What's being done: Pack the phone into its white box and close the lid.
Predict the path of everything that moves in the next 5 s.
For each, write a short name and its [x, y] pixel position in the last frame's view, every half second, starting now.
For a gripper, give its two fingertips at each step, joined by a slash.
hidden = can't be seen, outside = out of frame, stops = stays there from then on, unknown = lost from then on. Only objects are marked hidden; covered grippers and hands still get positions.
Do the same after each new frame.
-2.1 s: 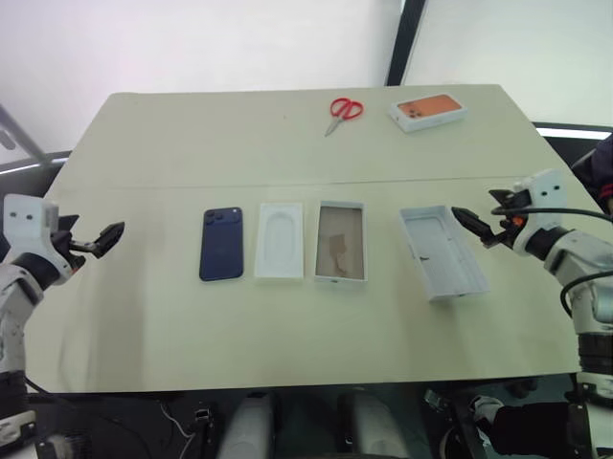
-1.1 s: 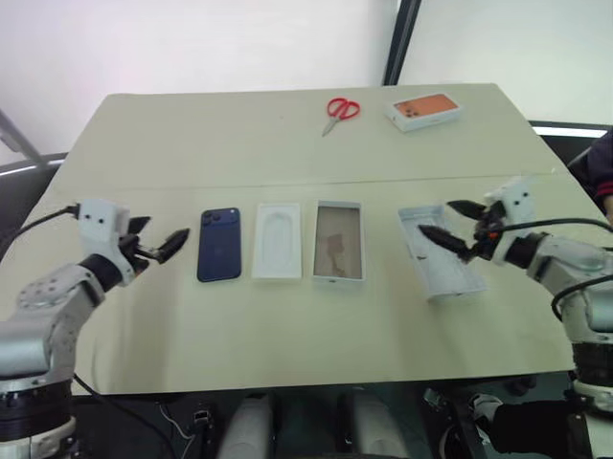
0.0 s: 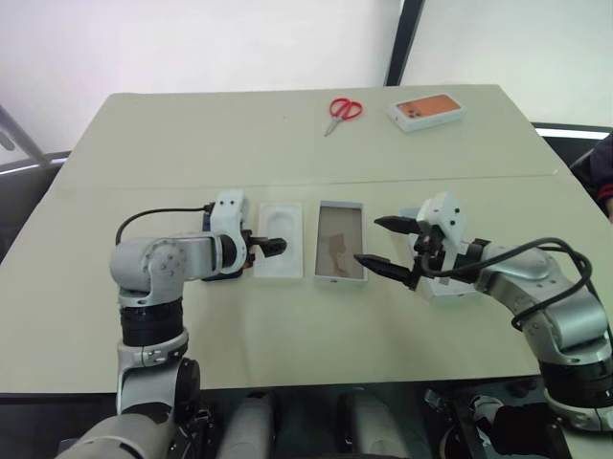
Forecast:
white insert tray: [279, 241] [287, 241] [311, 224] [336, 213] [345, 237] [342, 240] stops
left gripper: [286, 244]/[271, 247] [278, 244]/[273, 251] [297, 229]/[294, 229] [319, 215]/[316, 216] [333, 232]/[326, 230] [299, 216]/[279, 216] [265, 259]/[243, 238] [266, 291]/[247, 256] stops
right gripper: [353, 255]/[374, 221] [351, 256]/[371, 220] [349, 262]/[369, 224] [352, 266]/[371, 228] [364, 266]/[384, 229] [356, 250]/[369, 227] [344, 234]/[346, 228] [339, 240]/[341, 237] [338, 251]/[340, 249] [339, 272]/[341, 261] [337, 303]/[338, 271]

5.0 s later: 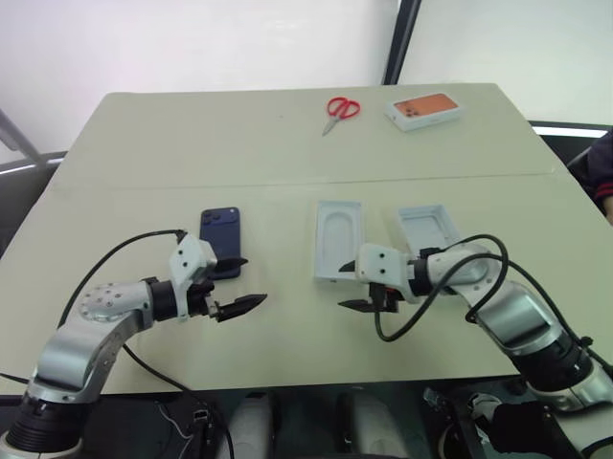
dark blue phone: [221, 244] [221, 244] [221, 244] [221, 244] [221, 244] [222, 243] [225, 240] [225, 239] [236, 241] [284, 253] [331, 265]
white insert tray: [341, 240] [340, 253] [339, 270] [338, 280] stops
white box base: [341, 243] [340, 256] [340, 272] [339, 282] stops
left gripper: [267, 296]/[249, 260] [265, 292]/[246, 258] [261, 288]/[241, 256] [233, 264]/[213, 242] [196, 238]/[187, 242] [220, 245]/[214, 250] [231, 246]/[225, 251] [231, 247]/[226, 253] [241, 252]/[237, 257] [285, 266]/[280, 272] [329, 280]/[324, 286]
right gripper: [337, 303]/[338, 271] [338, 311]/[337, 277] [337, 325]/[334, 288] [318, 291]/[319, 263] [274, 240]/[276, 237] [247, 262]/[248, 258] [242, 265]/[243, 261] [254, 265]/[255, 261] [279, 260]/[280, 256] [324, 249]/[326, 246] [370, 239]/[372, 236]

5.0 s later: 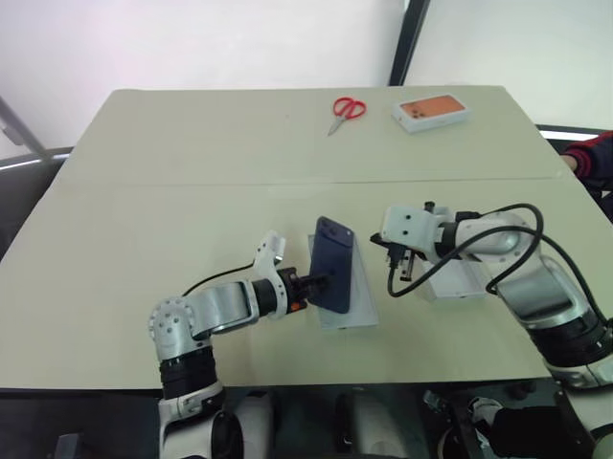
dark blue phone: [331, 265] [336, 274] [339, 278] [339, 278] [338, 279] [337, 279] [340, 278] [342, 278] [341, 278] [347, 278] [369, 277]
white box base: [343, 281] [343, 281] [343, 281] [343, 281] [342, 281] [341, 281] [341, 281] [341, 281] [341, 281] [348, 281] [370, 279]
left gripper: [329, 280]/[324, 286] [333, 286]/[328, 292] [313, 280]/[308, 284] [275, 260]/[266, 256] [263, 280]/[260, 278] [246, 296]/[244, 295] [244, 304]/[242, 301] [261, 290]/[259, 287] [297, 286]/[295, 283] [319, 283]/[317, 280] [342, 278]/[340, 277]
right gripper: [370, 239]/[372, 236] [370, 238]/[371, 235] [368, 238]/[370, 235] [367, 237]/[369, 234] [341, 253]/[342, 250] [306, 273]/[308, 271] [310, 277]/[312, 274] [330, 252]/[332, 250] [369, 260]/[371, 257] [371, 270]/[373, 267] [395, 275]/[397, 272]

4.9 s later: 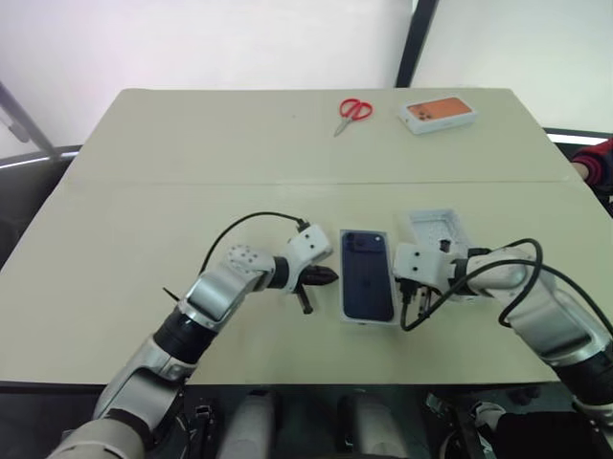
dark blue phone: [367, 276] [379, 278] stops
white box base: [368, 278] [380, 280] stops
white box lid with blue phone picture: [443, 252] [443, 252] [443, 252] [443, 252] [443, 252] [443, 252] [450, 253] [439, 249] [427, 184] [319, 233] [333, 245]
left gripper: [339, 277]/[337, 275] [353, 283]/[351, 281] [355, 281]/[353, 279] [354, 276]/[352, 274] [353, 271]/[351, 269] [350, 265]/[348, 262] [307, 272]/[306, 269] [301, 281]/[299, 279] [277, 251]/[275, 250] [275, 237]/[273, 235] [294, 234]/[292, 233]
right gripper: [393, 275]/[395, 273] [405, 273]/[407, 270] [409, 273]/[411, 270] [410, 273]/[412, 270] [411, 273]/[413, 270] [417, 254]/[422, 242] [415, 268]/[441, 248] [422, 269]/[428, 266] [415, 206]/[420, 204] [310, 251]/[316, 251] [348, 244]/[355, 239]

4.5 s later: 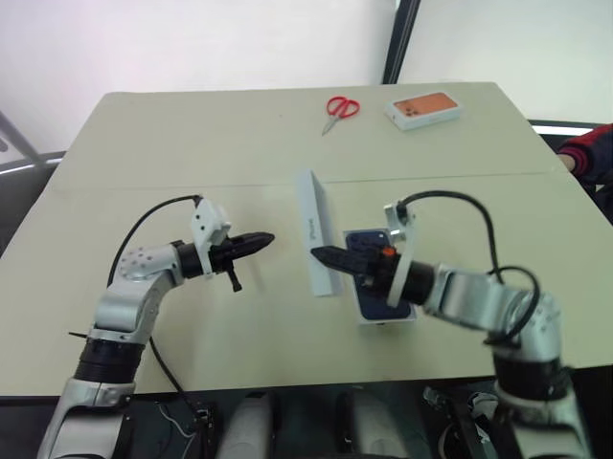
white box lid with blue phone picture: [319, 233] [333, 245] [346, 256] [357, 265] [357, 265] [370, 267] [382, 268] [385, 270] [387, 274] [385, 278] [387, 279]
left gripper: [275, 237]/[273, 235] [294, 234]/[292, 233] [313, 232]/[311, 230] [316, 232]/[314, 230] [316, 268]/[314, 266] [335, 272]/[333, 270] [350, 277]/[348, 275] [354, 282]/[352, 280] [355, 284]/[353, 282] [353, 276]/[351, 274] [362, 244]/[360, 242]
right gripper: [310, 251]/[316, 251] [348, 244]/[355, 239] [385, 236]/[394, 227] [419, 229]/[421, 227] [403, 248]/[405, 245] [404, 257]/[406, 254] [409, 264]/[411, 261] [413, 265]/[415, 262] [415, 270]/[417, 267] [413, 274]/[415, 271] [405, 290]/[407, 288]

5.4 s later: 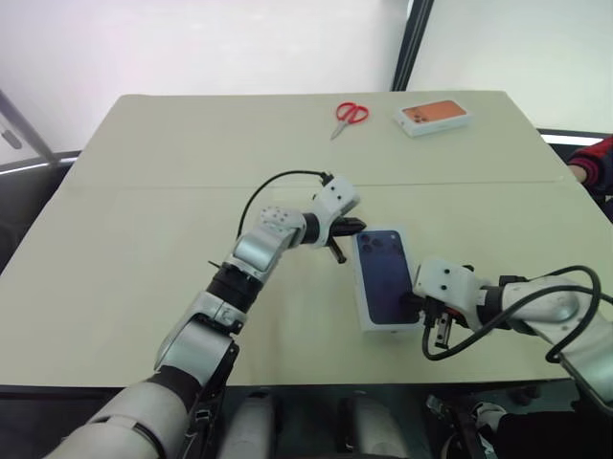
left gripper: [367, 226]/[365, 224] [364, 224]/[362, 222] [320, 232]/[318, 230] [341, 267]/[339, 265] [352, 280]/[351, 278] [358, 277]/[356, 275] [361, 274]/[359, 273] [360, 274]/[358, 273] [357, 274]/[355, 272] [347, 236]/[345, 234] [368, 240]/[366, 238]
right gripper: [399, 301]/[401, 298] [397, 281]/[399, 278] [411, 254]/[413, 251] [414, 269]/[416, 266] [414, 277]/[416, 274] [417, 275]/[419, 272] [419, 272]/[421, 269] [419, 272]/[421, 269] [416, 269]/[418, 266] [444, 257]/[446, 254] [403, 312]/[405, 309]

